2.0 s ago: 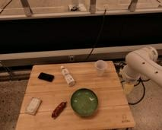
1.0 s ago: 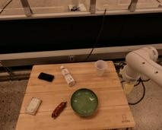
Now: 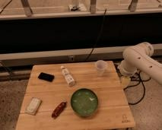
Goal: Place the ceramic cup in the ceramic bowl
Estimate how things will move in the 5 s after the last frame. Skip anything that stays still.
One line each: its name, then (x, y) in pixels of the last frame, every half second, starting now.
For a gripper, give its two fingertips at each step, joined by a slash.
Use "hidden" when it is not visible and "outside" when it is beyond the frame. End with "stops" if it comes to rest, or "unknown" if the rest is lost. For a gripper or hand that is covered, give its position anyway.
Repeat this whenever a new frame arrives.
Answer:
robot's right gripper: (123, 87)/(118, 70) (120, 83)/(116, 66) (118, 80)/(113, 64) (115, 78)/(110, 63) (114, 78)/(108, 63) (113, 79)/(106, 64) (111, 79)/(104, 66) (109, 80)/(102, 66) (108, 80)/(101, 67) (107, 81)/(100, 68) (105, 79)/(100, 71)

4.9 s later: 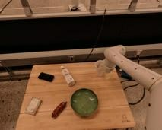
translucent white cup: (100, 68) (101, 70) (99, 71) (98, 72) (96, 74) (95, 76) (92, 80) (90, 84) (89, 88) (88, 91) (87, 92)
robot's right gripper: (106, 80)/(100, 70) (103, 76)/(101, 74) (102, 74)/(102, 73) (101, 75)/(100, 74) (100, 77)/(99, 76) (99, 80)/(98, 79) (97, 84)/(97, 83) (95, 89)/(94, 88) (93, 93)/(92, 92) (92, 96)/(91, 95) (92, 97)/(91, 96)

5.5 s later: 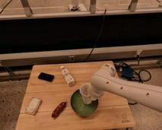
robot's right gripper: (91, 98)/(91, 97) (91, 99)/(90, 98) (91, 99)/(90, 98) (91, 99)/(90, 98) (91, 99)/(90, 98) (90, 99)/(90, 98) (90, 99)/(90, 98) (90, 100)/(89, 98) (91, 101)/(88, 98) (91, 100)/(88, 98) (93, 103)/(86, 95)

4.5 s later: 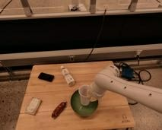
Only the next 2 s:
translucent white cup: (85, 95) (85, 95) (85, 96) (87, 99) (87, 99)
robot's right gripper: (91, 100)/(88, 98) (93, 103)/(86, 95) (93, 104)/(86, 94) (95, 105)/(84, 92) (96, 106)/(83, 91)

